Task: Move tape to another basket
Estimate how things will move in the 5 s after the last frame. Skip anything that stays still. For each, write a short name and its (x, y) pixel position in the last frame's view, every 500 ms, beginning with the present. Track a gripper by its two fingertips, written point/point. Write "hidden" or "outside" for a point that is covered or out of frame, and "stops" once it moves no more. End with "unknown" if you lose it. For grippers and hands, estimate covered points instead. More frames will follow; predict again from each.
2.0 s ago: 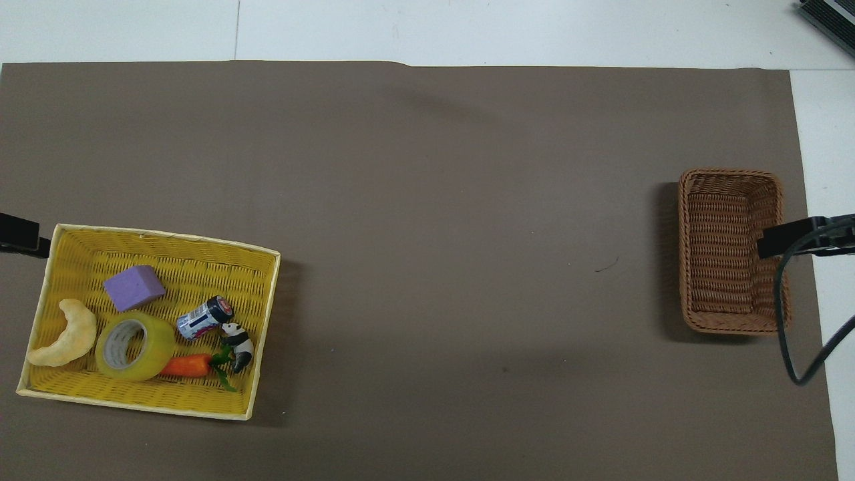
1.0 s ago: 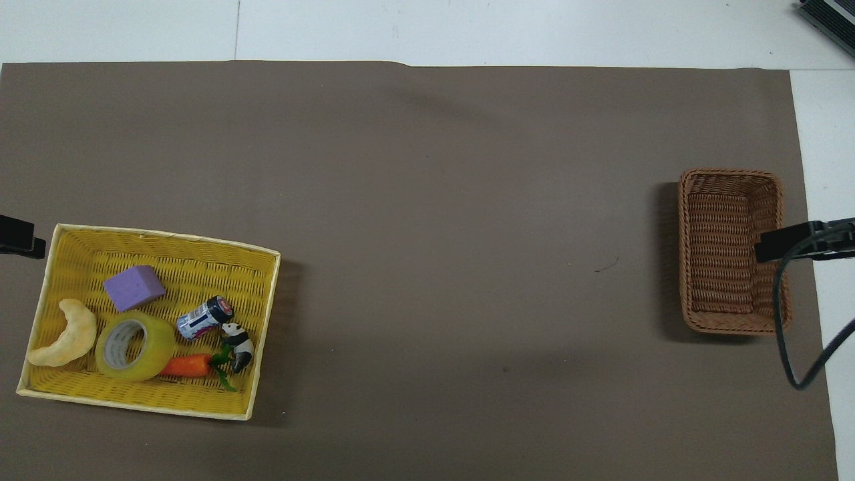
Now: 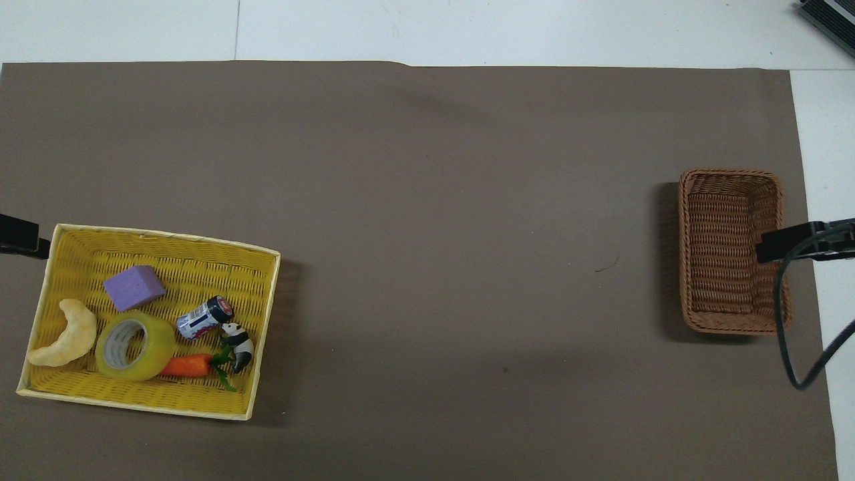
yellow tape roll: (135, 346) (135, 346) (135, 346) (135, 346) (135, 346) (135, 346) (135, 346) (134, 351) (112, 330) (137, 297) (217, 289)
robot's left gripper: (40, 249)/outside (42, 251)/outside (17, 269)/outside (4, 289)/outside (51, 307)/outside (107, 342)/(59, 341) (121, 353)/(79, 354) (114, 354)/(101, 355) (85, 333)/(74, 334) (108, 301)/(94, 306) (194, 298)/(180, 305)
robot's right gripper: (844, 252)/(764, 256) (844, 253)/(764, 256) (844, 253)/(764, 256) (844, 253)/(764, 256) (845, 253)/(765, 256) (845, 253)/(765, 256) (846, 253)/(766, 256) (846, 253)/(766, 256) (846, 254)/(765, 257) (840, 256)/(760, 260) (751, 265)/(688, 268)

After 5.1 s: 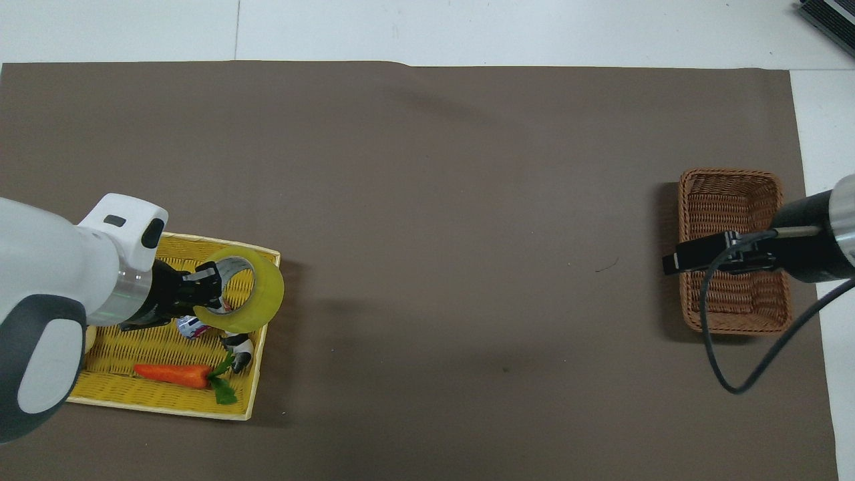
yellow tape roll: (238, 290) (311, 311) (382, 309) (441, 325) (461, 315) (471, 313) (490, 319) (501, 323) (555, 315) (658, 289) (746, 254)
robot's left gripper: (213, 300)/(200, 307) (290, 322)/(276, 329) (361, 320)/(348, 327) (421, 342)/(408, 349) (437, 325)/(424, 332) (444, 322)/(430, 329) (461, 329)/(447, 336) (472, 305)/(428, 330) (390, 274)/(331, 308) (287, 235)/(226, 255) (170, 233)/(103, 244)
robot's right gripper: (731, 268)/(670, 268) (635, 285)/(582, 270) (570, 286)/(527, 256) (508, 298)/(464, 266) (522, 318)/(477, 295) (524, 331)/(478, 311) (511, 342)/(482, 329) (507, 337)/(505, 336) (532, 327)/(532, 327) (680, 301)/(680, 301) (757, 266)/(757, 266)

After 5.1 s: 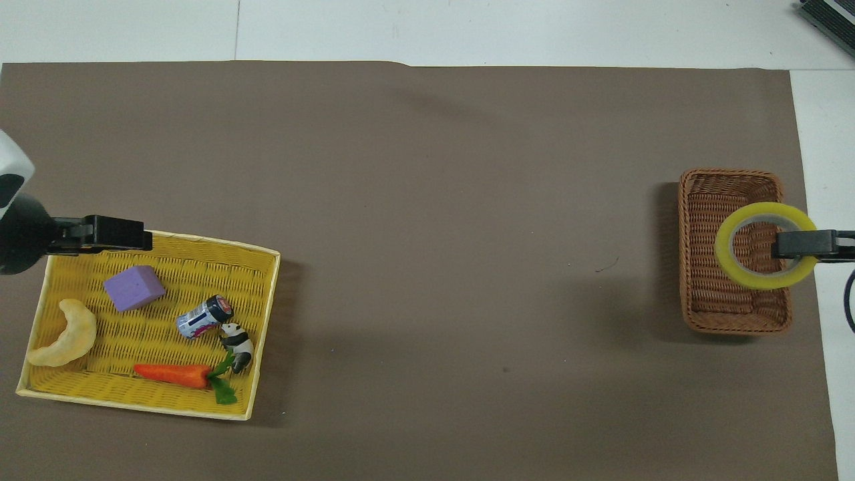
yellow tape roll: (765, 246) (750, 222) (739, 235) (732, 244) stops
robot's left gripper: (143, 241)/(74, 246) (75, 249)/outside (70, 252)/outside (66, 252)/outside stops
robot's right gripper: (758, 253)/(758, 253) (743, 227)/(743, 227) (736, 243)/(736, 243) (728, 252)/(728, 252) (726, 254)/(726, 254) (728, 254)/(721, 254) (741, 253)/(721, 251) (748, 249)/(725, 248) (761, 234)/(737, 236) (774, 204)/(741, 217) (767, 191)/(725, 205)

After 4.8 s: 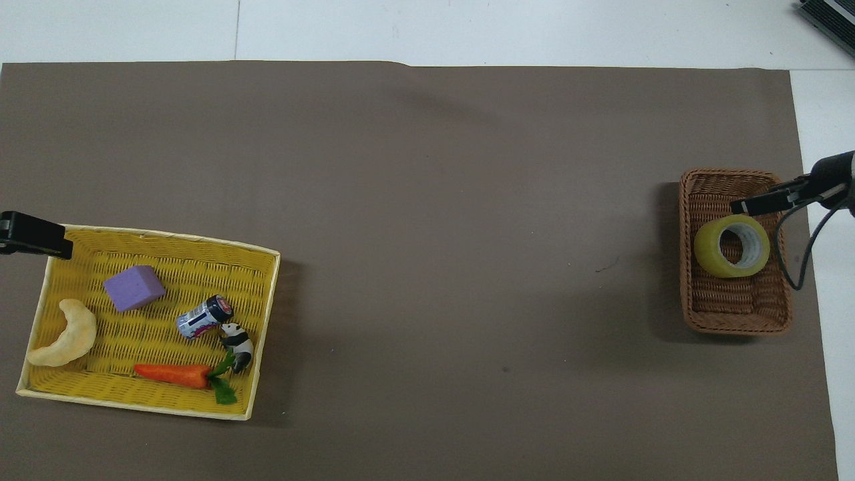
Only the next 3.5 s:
robot's right gripper: (771, 194)/(733, 209) (748, 192)/(701, 202) (697, 210)/(643, 213) (737, 227)/(673, 228) (821, 251)/(745, 249) (842, 264)/(762, 262) (846, 267)/(768, 267) outside/(777, 275)

